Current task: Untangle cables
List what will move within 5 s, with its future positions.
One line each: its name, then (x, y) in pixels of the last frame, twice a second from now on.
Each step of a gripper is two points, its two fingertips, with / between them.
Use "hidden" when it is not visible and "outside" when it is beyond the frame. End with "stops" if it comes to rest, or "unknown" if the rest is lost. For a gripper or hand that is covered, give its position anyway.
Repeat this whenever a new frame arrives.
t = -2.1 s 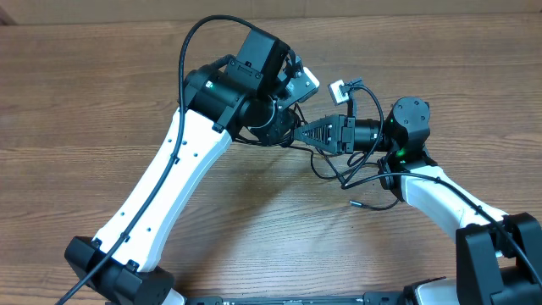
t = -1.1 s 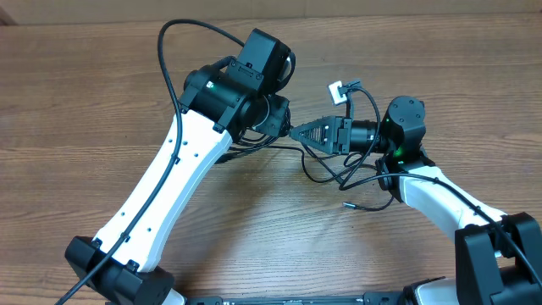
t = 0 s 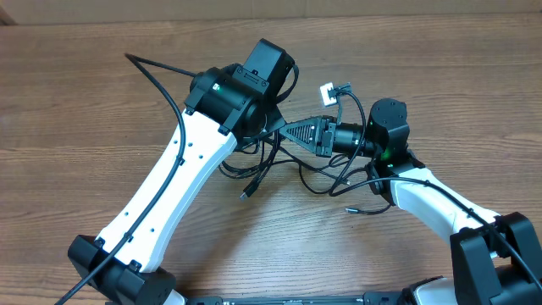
tangled black cables: (286, 164) (278, 163) (275, 163) (282, 167) (287, 170) (285, 172) (282, 175) (276, 174) (272, 172) (277, 173) (283, 174)
robot's left gripper: (253, 128)/(253, 127) (225, 118)/(226, 118) (229, 120)/(229, 120) (254, 127)/(254, 127) (258, 131)/(259, 131) (254, 134)/(254, 134) (247, 141)/(247, 141) (228, 140)/(228, 140) (221, 126)/(221, 126) (236, 136)/(236, 136) (246, 135)/(246, 135)
robot's right gripper: (281, 131)/(281, 131) (276, 137)/(276, 137) (274, 139)/(278, 134) (274, 139)/(278, 134) (275, 138)/(278, 135) (276, 137)/(276, 137) (274, 138)/(274, 138) (274, 138)/(274, 138) (273, 141)/(277, 135) (274, 133)/(276, 123) (268, 138)/(270, 128)

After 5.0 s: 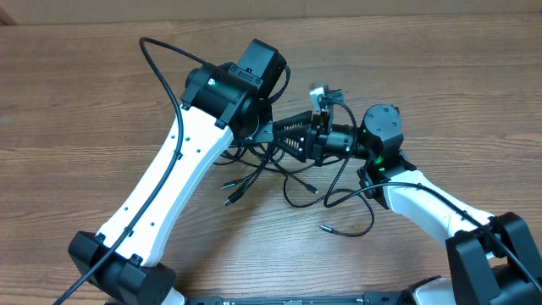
robot's left gripper: (246, 135)/(246, 135) (247, 136)/(247, 136) (253, 132)/(254, 132) (253, 129)/(253, 129) (253, 125)/(253, 125) (233, 132)/(234, 132) (212, 150)/(214, 147) (207, 152)/(213, 143) (215, 127)/(216, 127) (238, 129)/(239, 129) (264, 137)/(265, 137)
robot's right gripper: (269, 137)/(272, 127) (266, 139)/(270, 131) (267, 140)/(271, 133) (265, 138)/(266, 137) (266, 137)/(266, 137) (262, 137)/(262, 137) (262, 134)/(262, 134) (262, 133)/(262, 133) (262, 132)/(264, 131) (260, 133)/(271, 120) (267, 133)/(279, 120)

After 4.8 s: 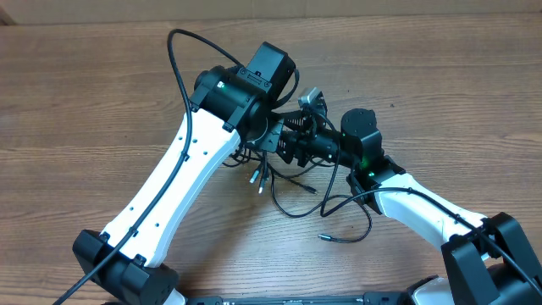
tangled black cables: (289, 178) (291, 179) (295, 183) (296, 188) (296, 195) (300, 193) (313, 180) (312, 182) (312, 184) (313, 181) (312, 176)
robot's left gripper: (255, 137)/(256, 137) (270, 137)/(272, 138) (264, 125)/(272, 128) (238, 119)/(244, 123) (245, 123)/(265, 142) (246, 112)/(275, 144) (261, 126)/(285, 160) (274, 124)/(289, 149) (277, 136)/(282, 145) (280, 139)/(280, 140) (291, 126)/(291, 126)
robot's right gripper: (264, 134)/(277, 118) (274, 126)/(274, 125) (273, 139)/(273, 139) (264, 144)/(264, 144) (267, 148)/(267, 148) (278, 145)/(278, 145) (302, 127)/(302, 127) (301, 133)/(301, 133) (302, 130)/(302, 130) (303, 130)/(303, 130) (310, 134)/(310, 134)

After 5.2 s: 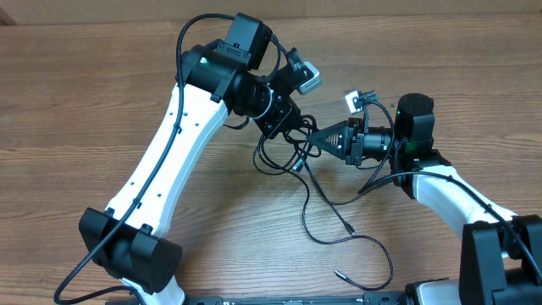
robot's left gripper: (301, 123)/(301, 123) (308, 102)/(308, 102) (297, 114)/(297, 114) (295, 129)/(295, 129) (308, 132)/(309, 132) (294, 129)/(301, 139) (283, 125)/(291, 134) (291, 125)/(301, 137) (296, 129)/(301, 135) (299, 131)/(299, 131) (303, 126)/(303, 126)
robot's right gripper: (310, 138)/(310, 138) (310, 143)/(310, 143) (308, 144)/(312, 129) (309, 134)/(312, 118) (310, 129)/(310, 129) stops

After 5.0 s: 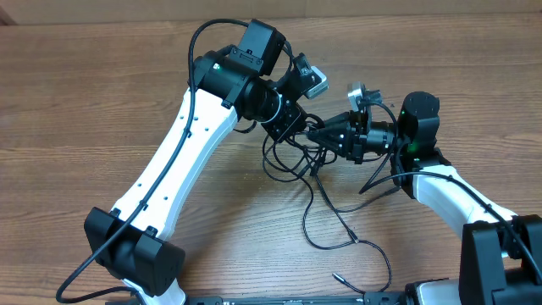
tangled black cables: (316, 174) (316, 170) (310, 163) (307, 165) (306, 164) (294, 164) (283, 164) (277, 163) (270, 147) (265, 145) (264, 146)
robot's left gripper: (303, 126)/(303, 126) (299, 111)/(299, 111) (285, 101)/(285, 101) (281, 108)/(282, 108) (275, 105)/(275, 105) (255, 100)/(255, 100) (241, 102)/(242, 102) (234, 101)/(234, 101) (218, 68)/(219, 66) (195, 81)/(224, 45) (174, 117)/(218, 104)
robot's right gripper: (309, 134)/(310, 131) (310, 133)/(310, 130) (309, 137)/(310, 130) (309, 133)/(310, 129) (309, 134)/(309, 133) (308, 137)/(308, 137) (308, 145)/(309, 133) (307, 151)/(309, 131) stops

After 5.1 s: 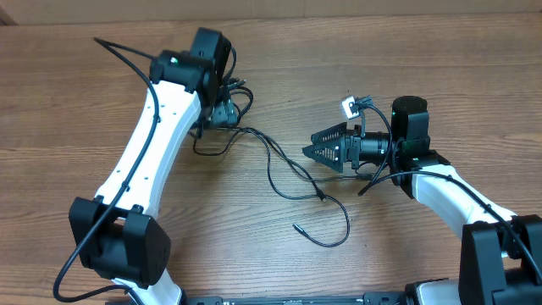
robot's left gripper: (174, 129)/(217, 119) (208, 163)/(240, 183) (212, 149)/(232, 174) (217, 120)/(240, 151) (222, 130)/(244, 160) (222, 146)/(240, 170) (231, 158)/(231, 158) (223, 144)/(241, 167) (225, 151)/(239, 169) (231, 164)/(231, 164) (230, 97)/(230, 97)

